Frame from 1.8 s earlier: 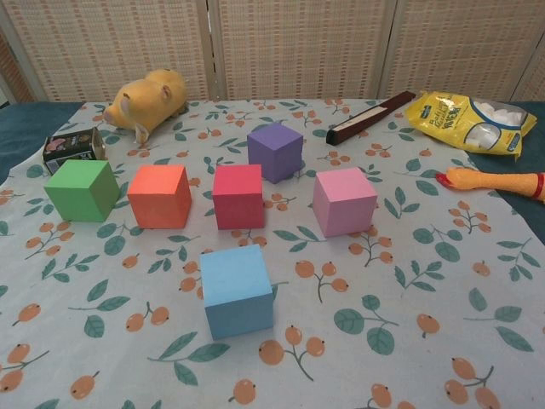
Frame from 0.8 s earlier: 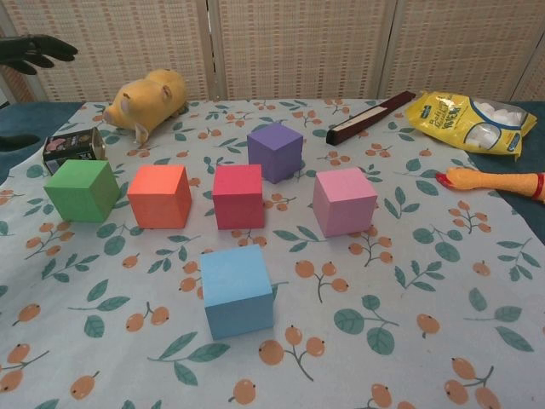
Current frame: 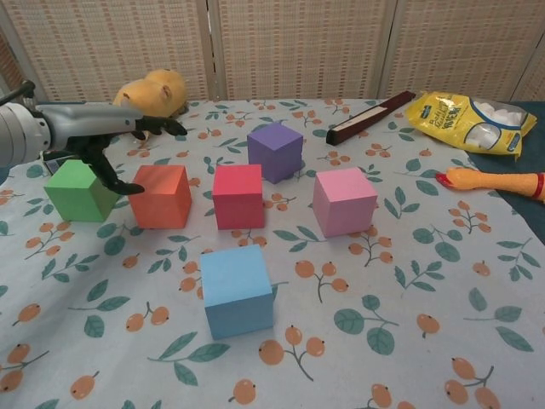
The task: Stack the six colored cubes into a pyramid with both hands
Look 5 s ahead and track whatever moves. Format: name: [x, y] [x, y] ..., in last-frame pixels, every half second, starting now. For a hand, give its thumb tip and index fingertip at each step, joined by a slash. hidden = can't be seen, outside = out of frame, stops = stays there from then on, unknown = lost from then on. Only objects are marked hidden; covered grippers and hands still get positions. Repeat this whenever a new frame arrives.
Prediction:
orange cube: [159, 196] [159, 196] [160, 196] [166, 195] [178, 194] [189, 193] [194, 193] stops
left robot hand: [143, 189]/[186, 133] [151, 200]/[189, 146] [156, 206]/[191, 153] [161, 205]/[194, 152] [175, 203]/[208, 150] [188, 203]/[222, 150] [193, 203]/[228, 152] [196, 204]/[229, 152] [197, 204]/[229, 152] [196, 205]/[229, 153] [180, 194]/[215, 138]

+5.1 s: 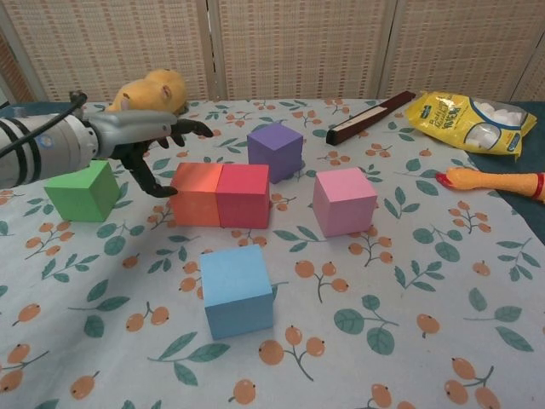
pink cube: [344, 201] [344, 201] [344, 201] [344, 201] [330, 195] [308, 191] [296, 196] [292, 196] [288, 197] stops
left robot hand: [176, 191]/[212, 135] [90, 170]/[127, 99] [77, 170]/[113, 97] [73, 168]/[108, 95] [74, 164]/[108, 89] [75, 161]/[109, 86] [77, 162]/[111, 86] [79, 163]/[113, 88] [80, 164]/[113, 89] [81, 166]/[115, 92] [81, 168]/[115, 93]
right robot hand: outside [473, 170]/[416, 84] [397, 196]/[353, 133] [362, 211]/[331, 163] [342, 207]/[323, 164] [318, 203]/[305, 160] [304, 207]/[293, 165] [300, 207]/[289, 166] [295, 208]/[285, 166] stops

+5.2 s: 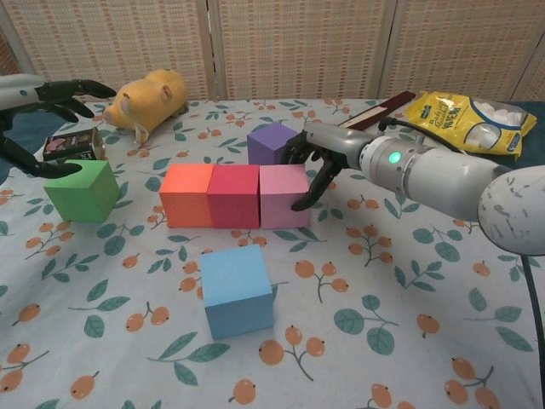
orange cube: [186, 195] [185, 196] [182, 196] [181, 197] [180, 197] [180, 197] [180, 197] [178, 197] stops
red cube: [234, 196] [232, 196] [230, 197] [228, 197] [227, 197] [227, 197] stops
pink cube: [284, 197] [283, 195] [280, 196] [278, 197] [276, 196] [276, 196] [276, 196] [274, 196] stops
left robot hand: [81, 168]/[116, 94] [83, 169]/[117, 95] [83, 170]/[118, 97] [84, 170]/[118, 98] [84, 170]/[118, 99] [83, 170]/[118, 96] [83, 171]/[119, 97] [84, 173]/[120, 100] [80, 175]/[115, 102] [67, 187]/[98, 121] [66, 200]/[96, 143]
right robot hand: [292, 208]/[280, 165] [290, 206]/[278, 164] [287, 208]/[276, 165] [284, 208]/[273, 165] [283, 209]/[267, 147] [310, 204]/[288, 135] [326, 207]/[301, 138] [313, 220]/[290, 152] [313, 210]/[290, 141] [403, 140]/[377, 53] [478, 119]/[449, 20]

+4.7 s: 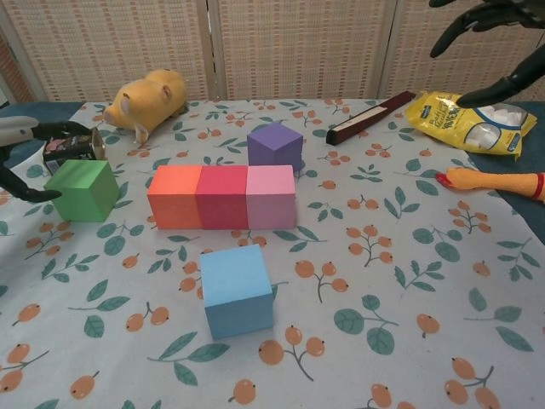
green cube: [83, 191] [83, 191] [83, 165] [150, 113] [171, 143] [183, 160] [183, 160] [185, 156] [194, 153] [194, 156] [193, 161]
left robot hand: [60, 194]/[90, 133] [70, 204]/[100, 150] [76, 172]/[97, 134] [141, 119]/[166, 76] [162, 144]/[192, 93] [176, 160]/[211, 106] [180, 162]/[218, 114] [189, 159]/[223, 117] [200, 156]/[232, 114] [201, 158]/[232, 117] [199, 163]/[230, 122]
right robot hand: [457, 102]/[430, 4] [492, 130]/[462, 30] [520, 124]/[492, 18] [543, 118]/[525, 11] [543, 119]/[536, 12] [543, 120]/[543, 13] [543, 122]/[543, 14] [543, 123]/[543, 15] outside outside outside

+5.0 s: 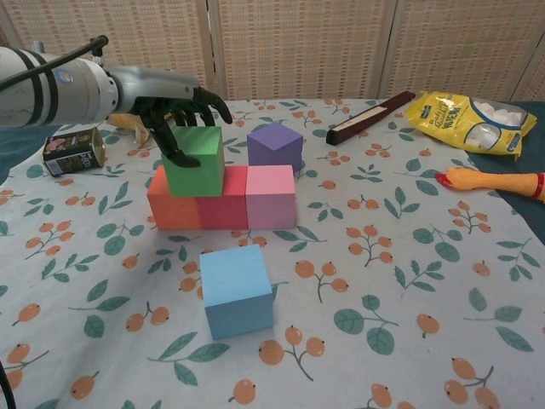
left robot hand: [199, 164]/[230, 122] [198, 159]/[231, 117] [198, 161]/[232, 119] [198, 162]/[231, 121] [198, 159]/[233, 116] [198, 162]/[234, 108] [183, 156]/[221, 102] [132, 131]/[159, 71] [47, 120]/[65, 49] [3, 124]/[19, 43] [0, 122]/[14, 41]
right robot hand: outside outside outside outside outside outside outside outside [404, 116]/[375, 67] [298, 122]/[285, 94] [292, 133]/[286, 109]

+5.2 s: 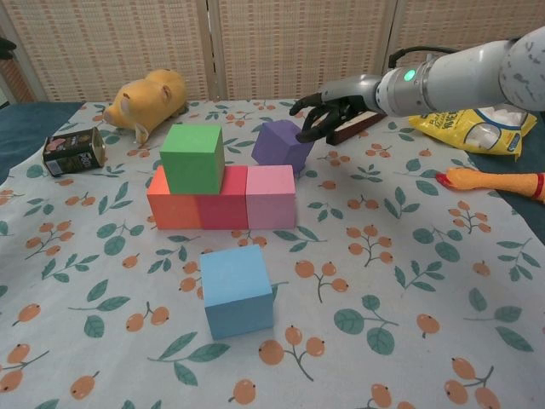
purple cube: [283, 148] [318, 165] [318, 166] [318, 166] [318, 162] [323, 142] [321, 111] [282, 133] [262, 147] [253, 151] [246, 153]
left robot hand: [0, 126]/[15, 46] [0, 124]/[20, 42] outside outside outside [0, 132]/[3, 55] [0, 132]/[14, 53] [0, 138]/[22, 60] [0, 143]/[27, 66] [0, 146]/[27, 69] [0, 149]/[24, 73]
right robot hand: [296, 137]/[290, 113] [394, 112]/[377, 83] [352, 143]/[333, 90] [338, 171]/[311, 120] [328, 176]/[308, 134] [333, 154]/[313, 112] [334, 124]/[306, 75] [294, 146]/[268, 98] [273, 159]/[247, 112] [264, 163]/[239, 116] [257, 165]/[234, 118]

